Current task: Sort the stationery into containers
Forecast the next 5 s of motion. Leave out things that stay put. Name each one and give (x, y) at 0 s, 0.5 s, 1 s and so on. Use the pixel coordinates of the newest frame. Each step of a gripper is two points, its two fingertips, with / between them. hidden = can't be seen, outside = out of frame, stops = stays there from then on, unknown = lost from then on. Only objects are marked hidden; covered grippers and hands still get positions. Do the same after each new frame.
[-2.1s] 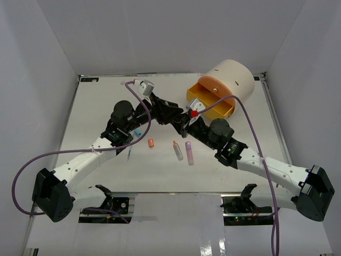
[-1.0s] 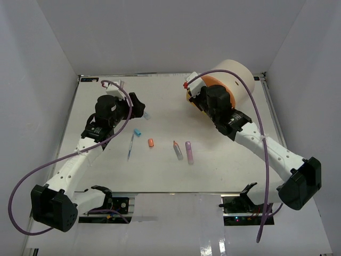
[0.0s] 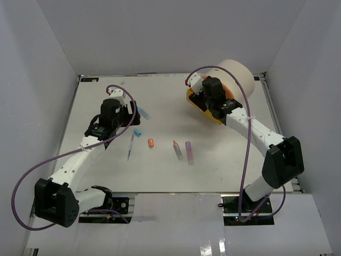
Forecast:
thin blue pen: (131, 147) (131, 147) (130, 147) (130, 145) (136, 136) (157, 117) (164, 113) (173, 109) hidden hidden hidden
robot's left gripper: (122, 116)/(139, 115) (123, 132)/(138, 130) (126, 149)/(136, 148) (129, 148)/(130, 148) (138, 131)/(139, 131) (158, 119)/(159, 120) (166, 118)/(166, 119) (162, 115)/(169, 120) (131, 111)/(147, 110) (124, 119)/(140, 118) (128, 117)/(144, 117)
robot's right gripper: (203, 100)/(214, 89) (206, 101)/(224, 90) (200, 112)/(217, 102) (200, 113)/(216, 103) (186, 121)/(199, 109) (161, 117)/(172, 106) (157, 110)/(162, 106) (165, 106)/(166, 105) (197, 89)/(198, 88) (204, 91)/(207, 88) (199, 92)/(214, 80)

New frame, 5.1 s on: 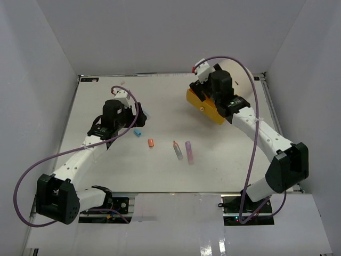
yellow drawer: (210, 103) (210, 103) (210, 103) (213, 101) (216, 100) stops
robot's left gripper: (130, 117)/(146, 117) (167, 108)/(181, 113) (186, 103)/(199, 110) (196, 99)/(208, 106) (204, 93)/(216, 101) (202, 100)/(213, 108) (203, 102)/(213, 109) (206, 106)/(213, 111) (207, 106)/(213, 110) (209, 108)/(212, 110) (203, 113)/(205, 115)
robot's right gripper: (201, 88)/(217, 76) (238, 63)/(255, 61) (237, 65)/(251, 64) (233, 67)/(247, 67) stops

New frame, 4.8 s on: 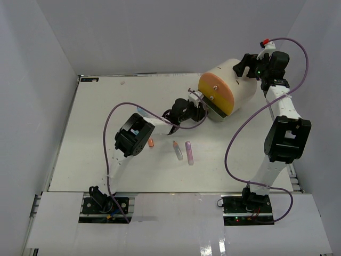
pink highlighter: (189, 153) (189, 153) (189, 153) (189, 153) (189, 153) (189, 153) (190, 153) (194, 143) hidden hidden (210, 109)
robot's left gripper: (205, 111)/(208, 113) (200, 116)/(203, 118) (196, 118)/(203, 123) (189, 111)/(201, 117) (149, 101)/(164, 98) (120, 113)/(136, 109) (119, 117)/(135, 114) stops
robot's right gripper: (234, 67)/(248, 66) (234, 67)/(248, 66) (235, 67)/(249, 66) (240, 64)/(257, 62) (195, 103)/(212, 95) (186, 145)/(199, 139) (185, 148)/(195, 144) (191, 147)/(194, 146) (199, 110)/(203, 108) (201, 101)/(207, 96) (190, 107)/(203, 98)

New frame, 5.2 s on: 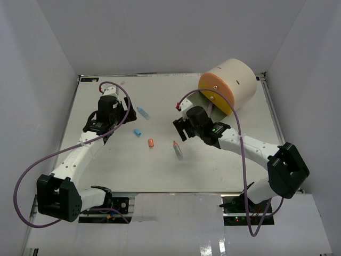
orange-tipped highlighter: (178, 150) (178, 150) (177, 150) (176, 150) (174, 142) (169, 117) (166, 111) (165, 110) (166, 111) (132, 100) (117, 109)
robot's left gripper: (118, 116)/(134, 112) (118, 116)/(134, 113) (118, 116)/(135, 113) (118, 116)/(135, 113) (125, 116)/(141, 114) (151, 116)/(162, 118) (164, 114)/(173, 116) (170, 112)/(173, 113) (169, 113)/(171, 113) (135, 102)/(137, 102) (118, 112)/(121, 112)
robot's right gripper: (180, 131)/(192, 123) (175, 153)/(186, 146) (177, 160)/(185, 154) (180, 157)/(183, 155) (177, 151)/(181, 149) (169, 126)/(173, 124) (166, 122)/(169, 121) (165, 122)/(169, 120) (162, 126)/(173, 121) (155, 137)/(170, 128) (146, 139)/(156, 133)

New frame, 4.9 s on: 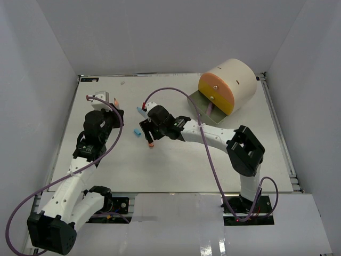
orange-tipped highlighter: (117, 108) (115, 110) (116, 110) (130, 111) (156, 111) (157, 116) (156, 116) (155, 114) (155, 113) (157, 115) (160, 120)
orange cap: (151, 143) (151, 143) (151, 143) (159, 142) hidden (166, 94) (158, 99) (156, 101) (155, 101) (157, 105) (162, 112)
robot's left gripper: (120, 110)/(122, 110) (117, 112)/(119, 112) (117, 113)/(120, 113) (132, 113)/(135, 113) (161, 113)/(163, 115) (161, 119)/(163, 121) (160, 117)/(162, 119) (159, 116)/(161, 118) (159, 114)/(161, 115) (160, 114)/(161, 115) (163, 120)/(165, 122)
robot's right gripper: (146, 138)/(157, 131) (146, 142)/(154, 138) (148, 142)/(152, 139) (159, 132)/(163, 130) (176, 84)/(181, 83) (164, 91)/(168, 90) (155, 97)/(160, 95) (152, 100)/(156, 98) (152, 99)/(156, 97) (151, 103)/(158, 99) (153, 109)/(171, 98)

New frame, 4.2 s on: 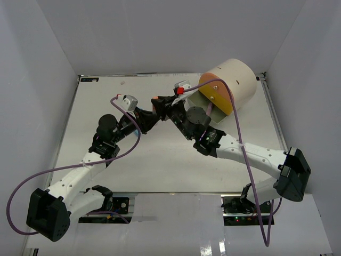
orange-tipped highlighter: (155, 113) (158, 118) (162, 123) (164, 127) (164, 127) (164, 128) (164, 129) (165, 129) (166, 126) (166, 126) (168, 130)
orange cap: (155, 101) (160, 108) (164, 115) (166, 119) (166, 120) (166, 121) (166, 123) (167, 121) (168, 118) (167, 119) (169, 123)
robot's left gripper: (159, 114)/(161, 115) (161, 115)/(163, 116) (165, 126)/(166, 128) (168, 131)/(168, 133) (168, 130)/(168, 133) (168, 131)/(169, 133) (168, 132)/(169, 135) (170, 131)/(170, 134) (171, 126)/(171, 128) (171, 128)/(171, 131) (170, 129)/(170, 134)
robot's right gripper: (152, 99)/(156, 97) (149, 108)/(161, 102) (164, 104)/(179, 91) (163, 119)/(167, 106) (160, 121)/(162, 112) (160, 118)/(161, 114) (160, 121)/(160, 117) (161, 120)/(161, 116) (161, 117)/(161, 112) (161, 118)/(162, 113) (161, 121)/(162, 117)

